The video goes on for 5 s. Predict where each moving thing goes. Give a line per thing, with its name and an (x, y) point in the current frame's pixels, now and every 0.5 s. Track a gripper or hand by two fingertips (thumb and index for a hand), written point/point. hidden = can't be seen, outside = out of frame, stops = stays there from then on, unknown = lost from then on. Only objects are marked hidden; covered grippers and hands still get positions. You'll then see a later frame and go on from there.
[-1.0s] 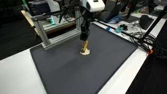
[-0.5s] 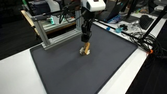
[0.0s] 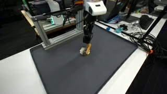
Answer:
wooden dough roller: (88, 48) (87, 48) (84, 44) (80, 39) (77, 35) (75, 22) (76, 17) (78, 16) (79, 17) (76, 20) (74, 19)
human hand: outside outside outside outside (97, 13)/(98, 14) (102, 9)/(102, 11) (105, 8)/(106, 10) (108, 9)/(109, 11) (110, 9)/(110, 11) stops
gripper: (87, 38)/(89, 34) (86, 38)/(88, 35) (81, 38)/(84, 34) (75, 38)/(78, 35) (72, 23)/(77, 20) (68, 4)/(73, 2) (68, 3)/(73, 1) outside (75, 1)/(80, 0) (72, 6)/(77, 5) (70, 3)/(74, 2)

